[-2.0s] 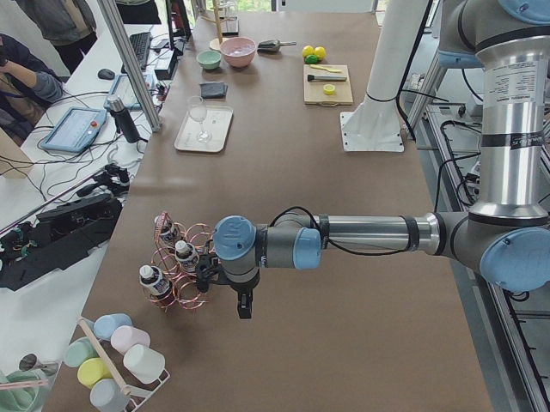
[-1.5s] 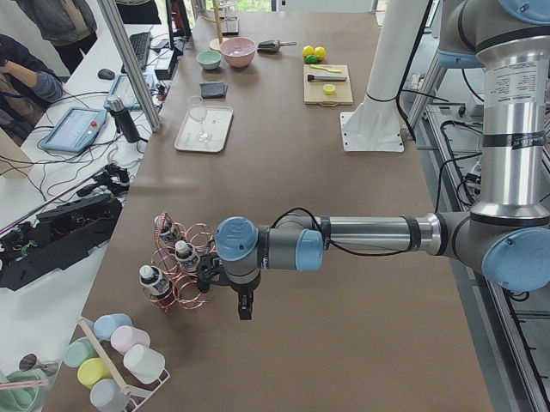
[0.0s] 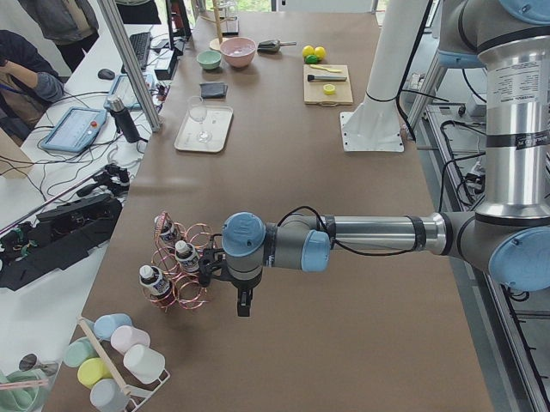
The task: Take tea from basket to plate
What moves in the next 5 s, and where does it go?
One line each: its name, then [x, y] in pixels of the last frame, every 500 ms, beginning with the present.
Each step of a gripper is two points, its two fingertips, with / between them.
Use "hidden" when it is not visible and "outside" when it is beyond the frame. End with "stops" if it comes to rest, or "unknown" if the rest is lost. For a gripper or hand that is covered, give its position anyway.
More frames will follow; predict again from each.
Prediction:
robot's left gripper: [245, 309]/[249, 277] [245, 309]/[248, 277] [244, 309]/[248, 277] [246, 313]/[249, 280] [246, 309]/[250, 276] [244, 306]/[248, 274] [244, 305]/[248, 273] [242, 302]/[247, 270] [238, 293]/[248, 262] [223, 284]/[245, 259] [200, 270]/[232, 256]

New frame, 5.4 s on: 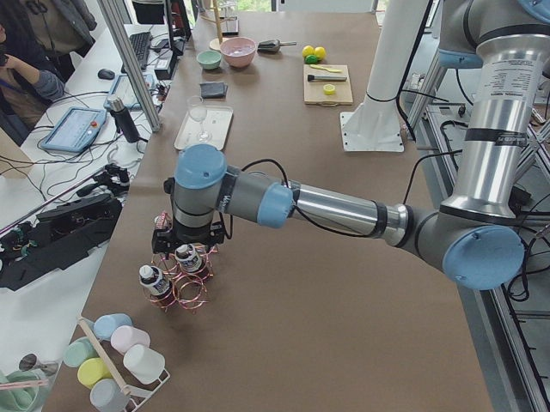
copper wire basket: [182, 266] [182, 266] [182, 266] [182, 266] [182, 266] [182, 266] [184, 266] [188, 262] [196, 231] [205, 200] [223, 169]
tea bottle with white cap: [171, 236] [171, 236] [171, 236] [171, 236] [171, 236] [172, 236] [175, 237] [177, 233] [186, 202] [196, 172] [215, 147]
tea bottle with white cap: [191, 261] [191, 261] [191, 261] [191, 261] [191, 261] [191, 261] [194, 260] [199, 255] [207, 224] [216, 194] [234, 164]
tea bottle with white cap: [157, 285] [157, 285] [157, 285] [157, 285] [157, 285] [158, 285] [162, 284] [163, 280] [173, 247] [184, 214] [205, 182]
robot's left gripper: [170, 257]/[207, 252] [137, 228]/[175, 226] [140, 228]/[176, 229] [140, 231]/[174, 233] [143, 232]/[176, 233] [154, 231]/[176, 232] [164, 230]/[171, 231] [162, 224]/[169, 225] [165, 194]/[173, 195] [181, 155]/[189, 156] [205, 124]/[211, 125]

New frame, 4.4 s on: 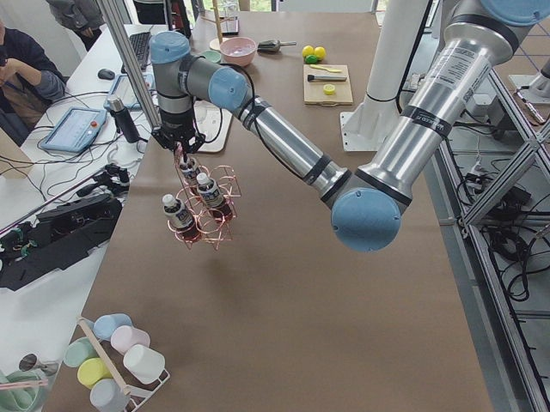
copper wire basket: [203, 204] [221, 173] [240, 144] [259, 125] [266, 120] [272, 116] stops
tea bottle with white cap: [193, 175] [212, 150] [231, 125] [250, 105] [256, 100] [262, 96] stops
tea bottle with white cap: [214, 197] [231, 168] [249, 139] [268, 121] [274, 115] [280, 110] stops
tea bottle with white cap: [181, 218] [202, 186] [223, 155] [244, 135] [252, 129] [259, 125] stops
robot's left gripper: [178, 160]/[185, 161] [202, 128]/[209, 129] [227, 100]/[233, 101] [249, 85]/[255, 86] [262, 79]/[268, 79] [265, 78]/[270, 78] stops
robot's right gripper: outside outside outside outside outside [274, 2]/outside [266, 11]/[259, 5] [257, 15]/[248, 12] [258, 37]/[249, 34] [266, 49]/[254, 45] [265, 66]/[253, 60]

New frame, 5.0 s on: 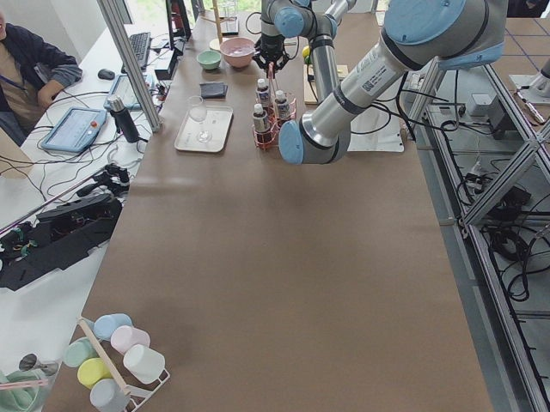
tea bottle with white cap: [264, 98] [265, 98] [263, 98] [261, 99] [264, 99] [265, 99] [263, 99] [261, 96] [256, 88] [249, 77] [238, 63]
robot's right gripper: [265, 65]/[253, 59] [266, 77]/[254, 70] [272, 84]/[260, 77] [269, 87]/[260, 81] [262, 87]/[256, 82] [262, 85]/[254, 80] [263, 86]/[255, 79] [261, 86]/[256, 82] [256, 76]/[252, 73] [244, 55]/[240, 52] [233, 38]/[229, 36]

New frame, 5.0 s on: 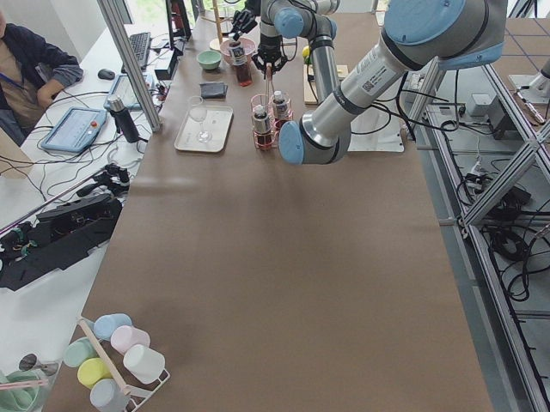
copper wire basket: [272, 118] [272, 118] [269, 114] [267, 109] [259, 112] [242, 122] [222, 145] [207, 173] [197, 208] [190, 234] [189, 249]
tea bottle with white cap: [240, 63] [209, 72] [206, 84] [206, 95] [207, 99] stops
tea bottle with white cap: [280, 112] [280, 112] [278, 109] [276, 106] [267, 109] [252, 119] [232, 142] [217, 170] [207, 203] [200, 229] [199, 244]
tea bottle with white cap: [262, 126] [262, 126] [259, 123] [255, 120] [245, 123] [227, 134] [205, 158] [187, 188] [176, 224] [168, 253] [166, 269]
robot's left gripper: [265, 79]/[270, 80] [265, 79]/[270, 80] [265, 80]/[270, 80] [263, 77]/[268, 77] [253, 75]/[258, 76] [232, 84]/[238, 85] [209, 104]/[216, 105] [191, 135]/[198, 136] [176, 175]/[183, 175] [166, 208]/[173, 208] [159, 228]/[167, 228]
robot's right gripper: [234, 38]/[230, 36] [204, 49]/[201, 45] [188, 66]/[185, 62] [198, 78]/[196, 74] [201, 80]/[198, 76] [206, 78]/[198, 69] [212, 66]/[206, 57] [223, 48]/[221, 38] [230, 22]/[232, 10] [248, 7]/outside [266, 6]/outside

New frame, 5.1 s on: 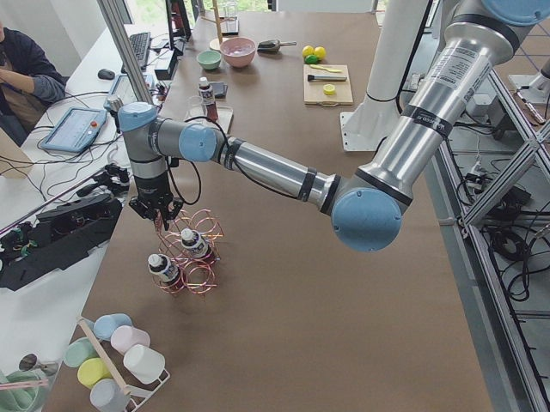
robot's left gripper: [160, 229]/[167, 229] [162, 228]/[169, 228] [164, 226]/[172, 226] [166, 225]/[173, 225] [166, 223]/[173, 223] [160, 217]/[185, 219] [156, 211]/[191, 211] [173, 224]/[207, 211] [205, 270]/[225, 243] [219, 296]/[227, 266] [220, 292]/[225, 262]
robot's right gripper: [271, 7]/outside [280, 11]/[279, 4] [281, 9]/[281, 2] [280, 6]/outside stops

